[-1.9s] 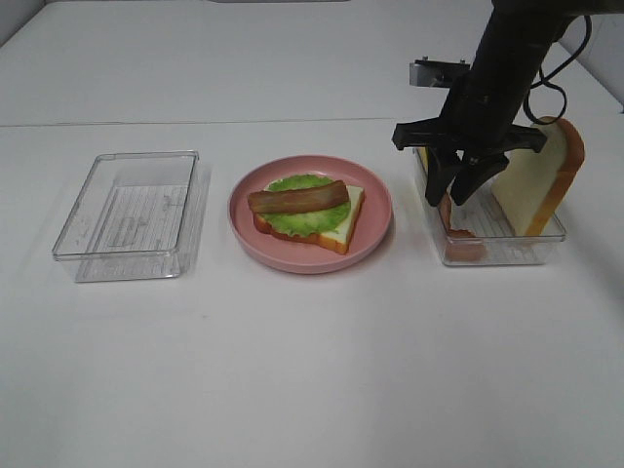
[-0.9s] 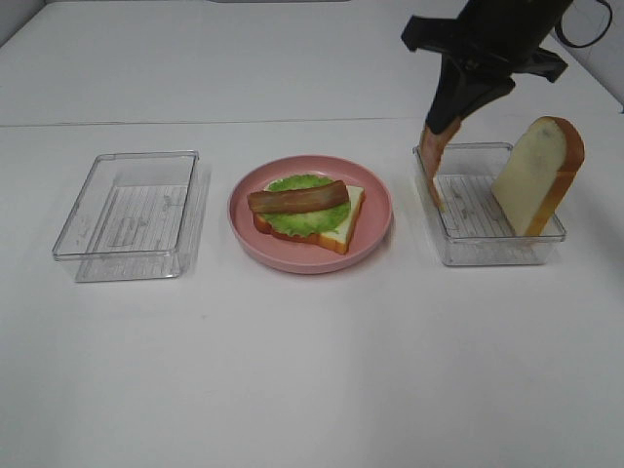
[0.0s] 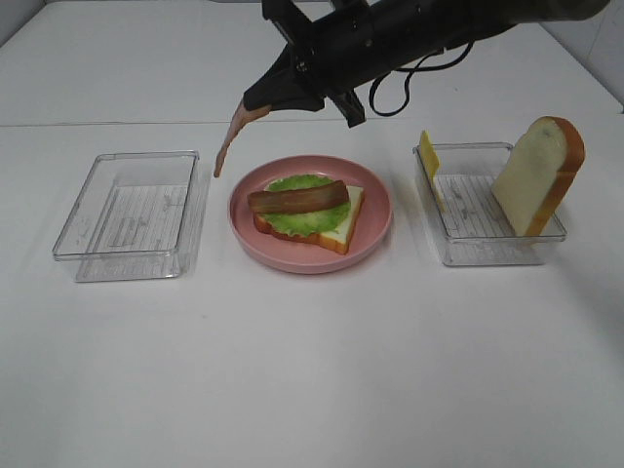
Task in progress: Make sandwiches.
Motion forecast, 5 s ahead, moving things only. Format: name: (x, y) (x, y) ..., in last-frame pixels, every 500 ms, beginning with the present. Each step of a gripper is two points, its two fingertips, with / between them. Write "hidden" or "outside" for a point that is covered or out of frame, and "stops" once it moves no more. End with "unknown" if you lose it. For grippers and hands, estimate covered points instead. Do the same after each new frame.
bacon strip: (235, 133) (284, 183) (312, 193) (327, 207) stops
yellow cheese slice: (431, 169) (431, 169) (431, 169) (431, 169) (431, 169) (431, 169) (431, 169) (431, 169) (436, 173) (389, 158) (342, 143)
black robot gripper: (244, 100)/(249, 109) (305, 172)/(310, 176) (335, 172)/(340, 176) (322, 172)/(364, 181) (348, 139)/(403, 142) (387, 123)/(443, 120) (409, 141)/(463, 141) (416, 155)/(457, 154) (431, 158)/(436, 159) (383, 138)/(388, 141) (336, 119)/(341, 124)

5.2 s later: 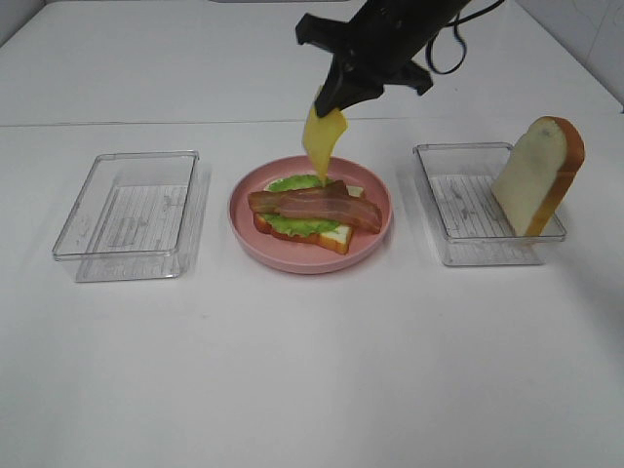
yellow cheese slice: (323, 137) (290, 192) (308, 198) (314, 200) stops
white bread slice: (538, 176) (538, 176) (538, 176) (538, 176) (538, 176) (538, 176) (538, 176) (538, 176) (533, 170) (494, 120) (454, 70)
black robot gripper: (317, 111)/(322, 117) (287, 165)/(292, 170) (313, 177)/(325, 180) (322, 168)/(360, 169) (394, 128)/(447, 128) (467, 89)/(534, 87) (506, 98)/(578, 100) (530, 123)/(600, 127) (527, 147)/(578, 147) (498, 92)/(541, 92) (470, 38)/(503, 38)

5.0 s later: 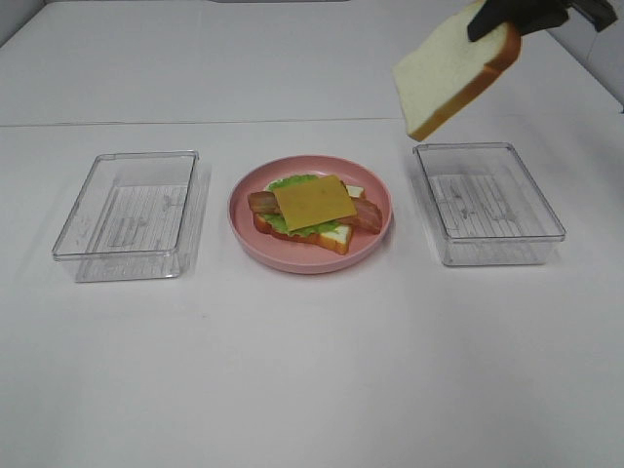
white bread slice: (454, 70) (375, 107) (311, 142) (293, 168) (299, 179) (303, 183) (307, 186) stops
black robot gripper: (470, 38)/(503, 38) (392, 80)/(423, 85) (329, 119)/(358, 128) (312, 149)/(341, 159) (320, 160)/(348, 170) (364, 142)/(410, 148) (408, 124)/(472, 126) (459, 114)/(536, 112) (588, 204)/(622, 200) outside outside

